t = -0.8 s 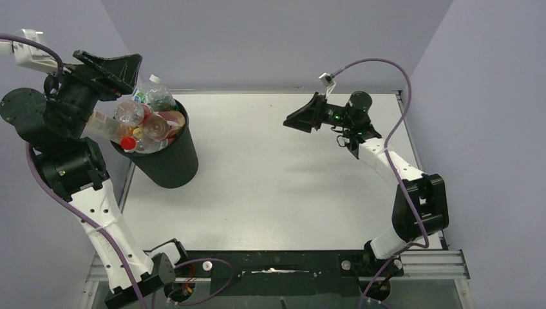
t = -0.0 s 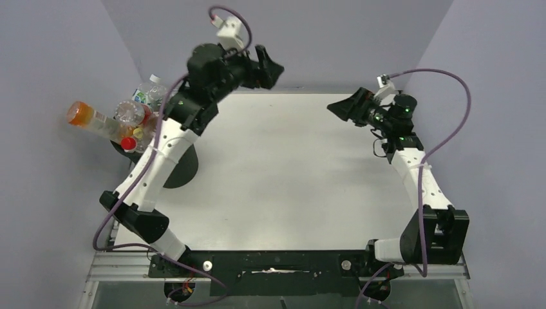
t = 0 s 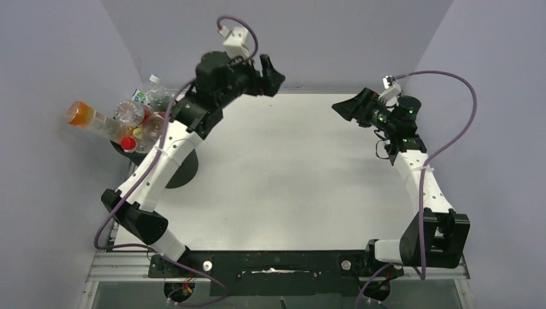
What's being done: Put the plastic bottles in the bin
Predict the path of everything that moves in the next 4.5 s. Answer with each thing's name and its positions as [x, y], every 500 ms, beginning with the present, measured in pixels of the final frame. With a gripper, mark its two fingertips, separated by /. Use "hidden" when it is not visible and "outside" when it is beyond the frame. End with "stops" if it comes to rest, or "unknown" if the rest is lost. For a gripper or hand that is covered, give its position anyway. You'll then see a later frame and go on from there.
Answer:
black bin: [160, 146] [156, 146] [152, 145] [147, 144] [137, 142] stops
orange-capped bottle: [98, 123] [96, 122] [94, 122] [87, 121] [74, 119] [72, 119] stops
clear bottle with red label: [133, 114] [130, 113] [126, 113] [120, 112] [100, 108] [96, 107] stops
white-capped clear bottle: [160, 96] [158, 96] [157, 96] [152, 96] [141, 97] [138, 97] stops
red-capped clear bottle: [143, 144] [140, 144] [137, 144] [130, 144] [112, 143] [109, 142] stops
bottle with red and gold label: [163, 125] [160, 126] [158, 126] [153, 125] [135, 125] [131, 125] stops
robot's left gripper: [261, 73]/[283, 77] [239, 138]/[261, 142] [208, 157]/[230, 157] [199, 154]/[221, 155] [182, 159]/[204, 157] [184, 160]/[206, 159] [181, 160]/[203, 159] stops
robot's right gripper: [333, 107]/[346, 111] [353, 137]/[373, 145] [358, 144]/[380, 151] [362, 147]/[385, 153] [373, 150]/[396, 158] [375, 157]/[398, 166] [375, 158]/[398, 167] [371, 159]/[394, 166] [369, 156]/[392, 162] [369, 156]/[392, 162]

